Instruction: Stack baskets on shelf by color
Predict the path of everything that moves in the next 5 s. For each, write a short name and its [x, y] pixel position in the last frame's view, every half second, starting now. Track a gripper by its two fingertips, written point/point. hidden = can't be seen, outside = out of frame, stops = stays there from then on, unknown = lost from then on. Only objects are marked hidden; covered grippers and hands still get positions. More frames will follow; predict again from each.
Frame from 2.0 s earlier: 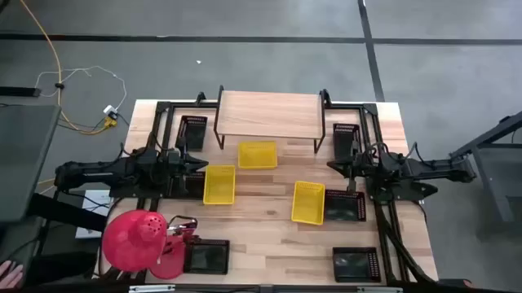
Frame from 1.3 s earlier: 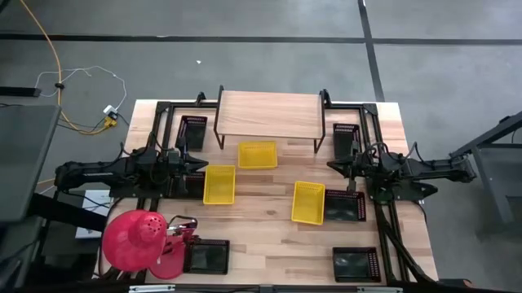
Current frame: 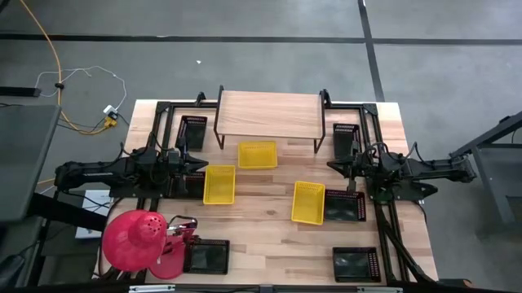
robot's right gripper: [326, 164]/[326, 164] [326, 164]/[326, 164] [326, 164]/[326, 164] [326, 164]/[326, 164] [326, 164]/[326, 164] [326, 164]/[326, 164] [326, 164]/[326, 164] [345, 130]/[345, 130] [346, 129]/[346, 129] [362, 112]/[362, 112] [352, 118]/[352, 118]

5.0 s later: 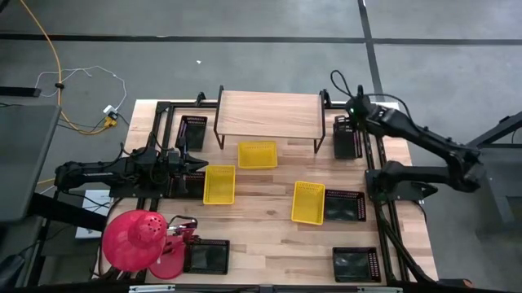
black plastic basket: [347, 141] [347, 141] [347, 141] [347, 141] [347, 141] [345, 140] [353, 112] [308, 110] [304, 115] [308, 117] [308, 117]
robot's right gripper: [352, 118]/[352, 118] [359, 132]/[359, 132] [352, 137]/[364, 136] [353, 138]/[364, 137] [356, 142]/[361, 142] [356, 138]/[357, 138] [367, 108]/[368, 108] [319, 106]/[319, 106] [315, 111]/[316, 111] [318, 112]/[322, 112] [315, 107]/[326, 104]

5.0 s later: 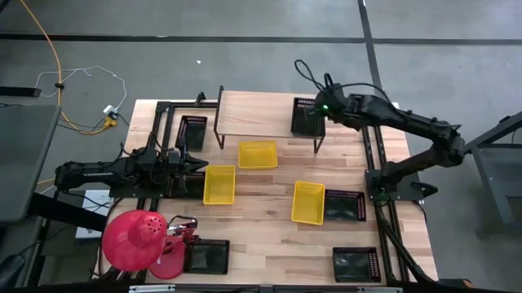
black plastic basket: [344, 205] [344, 205] [344, 205] [344, 205] [344, 205] [344, 205] [344, 205] [344, 205] [344, 204] [345, 203] [337, 191]
robot's right gripper: [315, 107]/[326, 104] [301, 151]/[301, 151] [305, 143]/[305, 143] [309, 134]/[309, 134] [307, 151]/[307, 151] [314, 180]/[314, 180] [336, 191]/[339, 186] [340, 195]/[344, 184] [341, 196]/[344, 185] [345, 192]/[346, 189] [349, 180]/[349, 180]

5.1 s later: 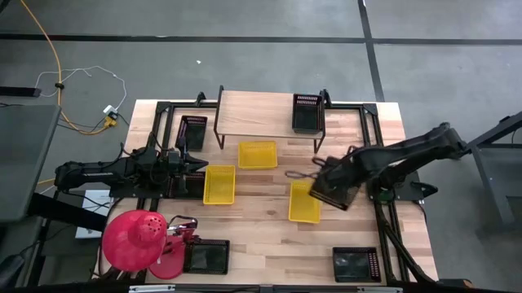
black plastic basket: [335, 188] [312, 118] [312, 104] [310, 105] [310, 105] [310, 106] [310, 106] [308, 107] [308, 116] stops
robot's right gripper: [340, 176]/[340, 176] [324, 116]/[324, 116] [324, 108]/[325, 108] [323, 107]/[323, 107] [323, 107]/[323, 107] [323, 107]/[324, 107] [323, 107]/[324, 107] [320, 108]/[321, 108] [320, 114]/[320, 114] [317, 112]/[322, 112] [313, 115]/[322, 110]

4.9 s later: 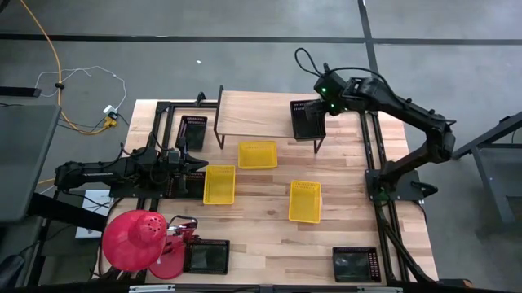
robot's right gripper: [315, 110]/[325, 107] [307, 150]/[308, 150] [300, 149]/[300, 149] [299, 142]/[299, 142] [294, 140]/[294, 140] [295, 139]/[295, 139] [304, 140]/[304, 140] [308, 137]/[308, 137] [306, 154]/[306, 154] [310, 171]/[310, 171] [307, 167]/[307, 167]

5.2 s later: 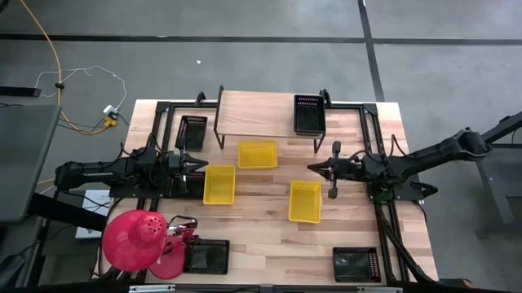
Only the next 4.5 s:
black plastic basket: [192, 133] [192, 133] [192, 133] [192, 133] [192, 133] [192, 132] [192, 132] [192, 131] [185, 109] [210, 95]
robot's left gripper: [208, 163]/[208, 163] [207, 162]/[207, 162] [212, 161]/[212, 169] [206, 150]/[208, 162] [200, 146]/[205, 156] [195, 141]/[201, 150] [196, 140]/[202, 149] [194, 148]/[195, 148] [190, 129]/[190, 129] [211, 113]/[211, 113]

